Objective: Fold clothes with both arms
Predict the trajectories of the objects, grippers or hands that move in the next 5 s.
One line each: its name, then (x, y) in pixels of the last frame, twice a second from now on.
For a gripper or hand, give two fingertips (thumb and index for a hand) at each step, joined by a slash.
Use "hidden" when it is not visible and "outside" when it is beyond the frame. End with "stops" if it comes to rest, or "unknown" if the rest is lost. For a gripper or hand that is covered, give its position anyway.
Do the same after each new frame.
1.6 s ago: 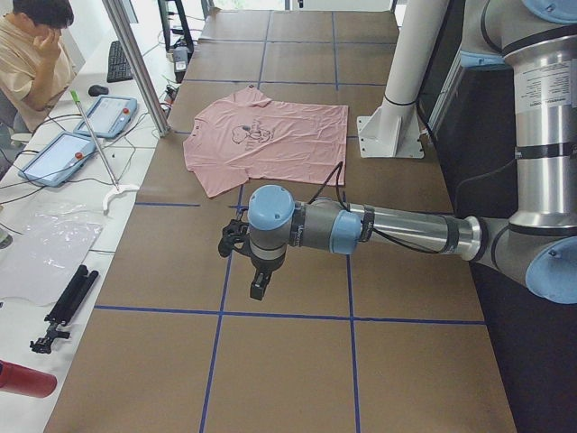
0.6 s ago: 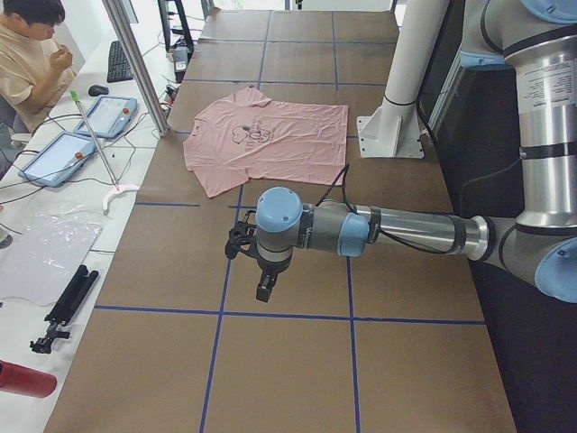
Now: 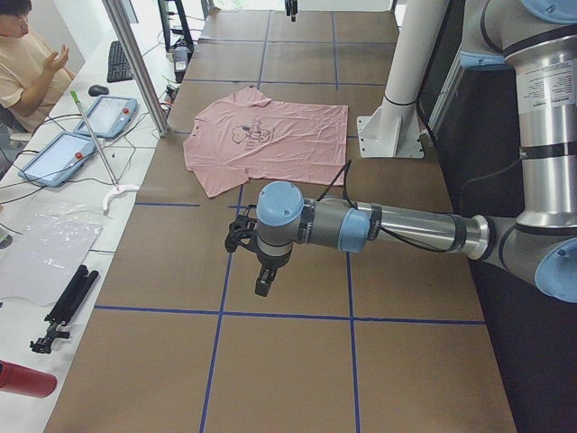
human hand on the left: (56, 52)/(64, 45) (39, 50)/(49, 44) (22, 47)/(34, 43) (15, 42)/(27, 40) (12, 38)/(23, 36) (8, 36)/(17, 33) (5, 33)/(11, 29) (5, 33)/(10, 28) (10, 35)/(18, 32) (16, 38)/(25, 35) (19, 36)/(28, 32)
human hand on the right: (61, 54)/(68, 48) (50, 50)/(55, 44) (39, 46)/(42, 40) (33, 42)/(36, 36) (31, 38)/(34, 32) (29, 37)/(31, 31) (27, 36)/(29, 30) (27, 34)/(29, 29) (31, 32)/(34, 26) (34, 31)/(37, 24) (29, 32)/(31, 26)
robot's left gripper: (264, 291)/(277, 261) (261, 281)/(275, 252) (259, 273)/(274, 245) (258, 267)/(274, 240) (258, 267)/(275, 240) (258, 267)/(275, 240) (259, 266)/(275, 239) (261, 263)/(277, 236) (258, 251)/(271, 222) (237, 206)/(246, 182) (223, 193)/(229, 174)
robot's right gripper: (292, 24)/(287, 19) (273, 50)/(271, 44) (252, 79)/(256, 71) (245, 87)/(250, 81) (247, 91)/(251, 86) (248, 90)/(249, 89) (246, 96)/(246, 96) (241, 105)/(241, 105) (237, 111)/(239, 109) (240, 106)/(247, 101) (255, 97)/(262, 91)

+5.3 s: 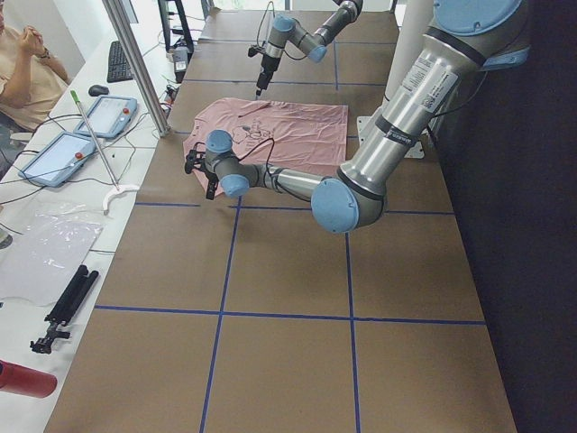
robot's left gripper: (212, 198)/(218, 179) (208, 203)/(213, 187) (210, 201)/(213, 191) (212, 192)/(212, 191) (223, 162)/(223, 162) (227, 154)/(227, 154) (221, 152)/(221, 151) (238, 148)/(238, 133) (266, 137)/(265, 120) (272, 135)/(271, 119) (272, 135)/(271, 118)
robot's right gripper: (257, 96)/(263, 91) (258, 97)/(264, 91) (258, 97)/(264, 91) (258, 97)/(264, 91) (258, 96)/(264, 91) (259, 97)/(264, 91) (259, 97)/(265, 91) (267, 95)/(273, 90) (310, 99)/(317, 94) (330, 107)/(337, 102) (341, 110)/(348, 105)

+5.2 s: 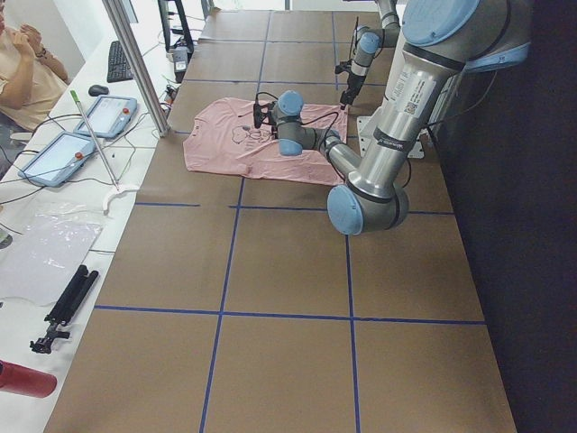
robot's left gripper: (272, 135)/(271, 119) (272, 135)/(271, 119) (273, 136)/(272, 119) (299, 154)/(296, 138) (326, 184)/(321, 170) (337, 185)/(332, 171) (341, 187)/(336, 174) (341, 188)/(338, 179) (340, 186)/(339, 183) (346, 172)/(346, 171) (363, 140)/(362, 139)
robot's right gripper: (342, 110)/(349, 105) (344, 109)/(346, 108) (346, 107)/(346, 107) (347, 105)/(347, 105) (348, 105)/(348, 105) (349, 105)/(349, 105) (349, 105)/(349, 105) (349, 105)/(350, 105) (350, 105)/(350, 105) (349, 102)/(350, 102) (349, 88)/(350, 88)

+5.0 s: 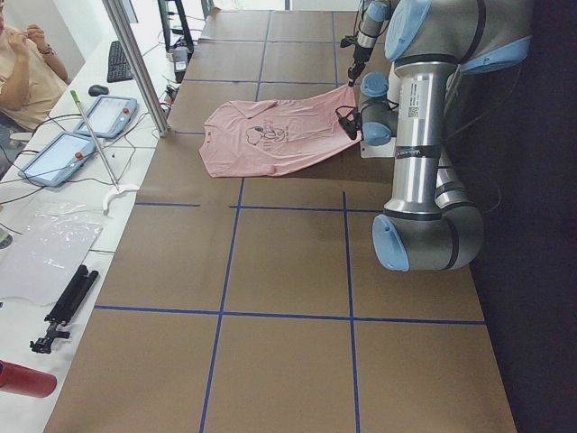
pink t-shirt: (272, 134) (270, 136) (262, 135) (253, 137) (249, 137) stops
robot's left gripper: (363, 139)/(363, 138) (334, 134)/(334, 133) (275, 147)/(274, 147) (242, 150)/(242, 149) (228, 157)/(228, 156) (218, 167)/(218, 167) (214, 167)/(214, 167) (214, 174)/(214, 172) (218, 170)/(217, 165) (223, 169)/(222, 164) (224, 169)/(222, 164)
robot's right gripper: (349, 87)/(349, 87) (318, 70)/(319, 70) (268, 72)/(268, 72) (245, 68)/(245, 68) (229, 80)/(229, 80) (224, 90)/(225, 90) (225, 92)/(225, 92) (226, 98)/(229, 97) (232, 96)/(239, 93) (268, 97)/(274, 94) (275, 102)/(281, 99)

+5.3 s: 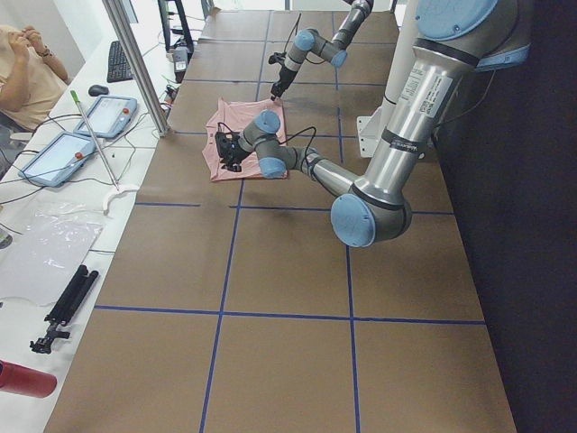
pink t-shirt: (246, 139) (246, 139) (251, 137) (259, 133) (276, 126) (292, 122) (308, 117) stops
robot's left gripper: (223, 169)/(222, 164) (224, 168)/(223, 163) (224, 168)/(223, 162) (224, 166)/(223, 160) (225, 164)/(223, 158) (227, 156)/(225, 150) (247, 147)/(244, 140) (298, 152)/(293, 144) (313, 160)/(307, 151) stops
robot's right gripper: (272, 101)/(278, 98) (270, 103)/(275, 100) (271, 101)/(271, 101) (282, 87)/(282, 87) (326, 87)/(326, 87) (363, 93)/(365, 91) (335, 82)/(344, 77) (299, 68)/(309, 64) (293, 68)/(304, 64) stops

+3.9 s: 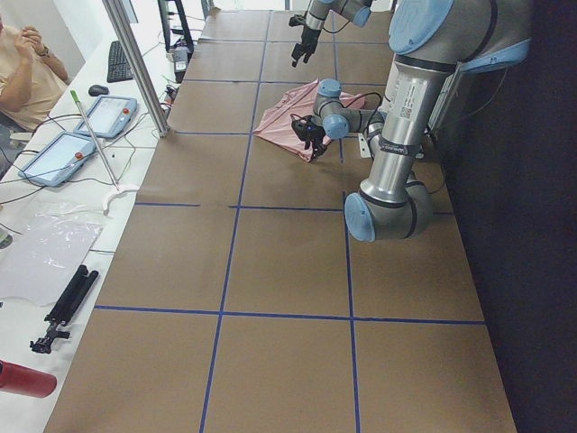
pink t-shirt: (308, 117) (308, 117) (308, 117) (306, 118) (296, 126) (285, 134) (276, 140) (268, 143) stops
human hand on the left: (18, 39)/(27, 37) (18, 39)/(27, 37) (18, 39)/(27, 37) (18, 39)/(27, 37) (18, 38)/(27, 36) (18, 38)/(27, 36) (16, 37)/(24, 34) (7, 33)/(14, 29) (5, 32)/(11, 28) (3, 30)/(8, 27) (1, 29)/(6, 26)
robot's left gripper: (312, 159)/(307, 150) (311, 160)/(306, 151) (310, 161)/(305, 153) (310, 161)/(305, 155) (304, 154)/(304, 154) (260, 153)/(260, 153) (208, 153)/(208, 152) (206, 151)/(205, 143) (214, 154)/(212, 144) stops
robot's right gripper: (293, 68)/(304, 64) (293, 68)/(304, 64) (293, 69)/(303, 65) (293, 68)/(303, 65) (293, 68)/(303, 64) (294, 68)/(304, 64) (296, 70)/(306, 66) (301, 93)/(312, 89) (302, 116)/(312, 112) (307, 124)/(317, 119) (311, 126)/(320, 121)

